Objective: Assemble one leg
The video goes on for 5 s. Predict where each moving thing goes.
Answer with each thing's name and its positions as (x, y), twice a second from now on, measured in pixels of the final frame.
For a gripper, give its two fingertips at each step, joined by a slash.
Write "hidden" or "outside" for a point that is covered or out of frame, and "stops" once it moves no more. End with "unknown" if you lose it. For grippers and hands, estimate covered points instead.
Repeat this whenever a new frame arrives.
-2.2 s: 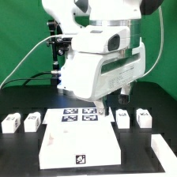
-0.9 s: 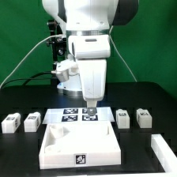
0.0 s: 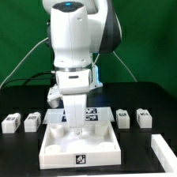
white square tabletop: (80, 144) (80, 145) (80, 146) (89, 149) (104, 153) (120, 157) (123, 158) stops
gripper: (78, 132)/(77, 121) (78, 132)/(77, 125) (77, 129)/(77, 128) (78, 129)/(78, 128) (109, 137)/(109, 136) (115, 139)/(114, 138) (115, 143)/(113, 135) (115, 146)/(112, 133) (113, 142)/(110, 130) (125, 122)/(136, 111) (136, 117)/(158, 110)

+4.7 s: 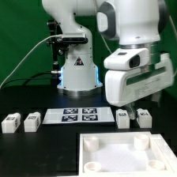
white table leg with tags: (144, 118) (144, 118) (144, 118) (144, 118) (144, 118) (144, 118) (144, 118) (144, 118) (144, 111) (141, 88) (142, 88)
white table leg with tags: (123, 119) (123, 119) (123, 119) (123, 119) (123, 118) (120, 118) (117, 118) stops
gripper: (134, 118)/(150, 109) (137, 116)/(161, 110) (137, 112)/(161, 108) (135, 109)/(159, 106) (134, 114)/(156, 111) (134, 117)/(155, 114) (135, 117)/(153, 115) (139, 117)/(149, 115) (139, 117)/(149, 115) (135, 88)/(146, 85) (134, 88)/(146, 86)

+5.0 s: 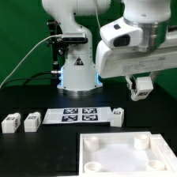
white table leg with tags: (142, 88) (132, 77) (132, 85) (146, 116) (152, 124) (153, 133) (157, 141) (149, 140) (150, 136) (154, 139) (154, 144)
gripper: (134, 88)/(146, 86) (123, 76)/(137, 73) (119, 80)/(134, 78) (138, 119)/(153, 117) (140, 122)/(155, 119) (144, 137)/(160, 135) (148, 140)/(163, 137) (141, 139)/(156, 136) (139, 138)/(155, 135) (145, 137)/(160, 134) (144, 144)/(159, 141)

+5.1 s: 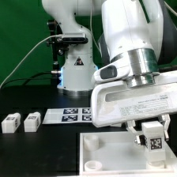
gripper: (145, 144)/(160, 141) (146, 146)/(162, 143) (137, 147)/(171, 141) (136, 148)/(171, 142) (136, 148)/(170, 142) (140, 129)/(174, 122) (140, 129)/(174, 120) (138, 137)/(173, 128) (146, 139)/(167, 135) (147, 138)/(164, 139) (155, 139)/(165, 146)

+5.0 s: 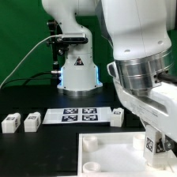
gripper: (155, 139)/(165, 146) (153, 137)/(168, 149) (142, 137)/outside (139, 141)/(175, 135) (149, 138)/(167, 139) (153, 138)/(166, 144) (156, 135)/(170, 149) (146, 138)/outside (139, 144)/(175, 139) (149, 142)/(167, 142) (150, 142)/(162, 148)

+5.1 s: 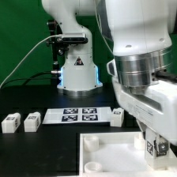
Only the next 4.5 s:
gripper: (151, 142)/(160, 149) (152, 139)/(163, 151) (141, 143)/outside (149, 144)/outside (154, 143)/(173, 143) (148, 142)/(162, 148) (148, 141)/(154, 149) (143, 142)/outside (139, 147)/outside (149, 146)/(167, 147)

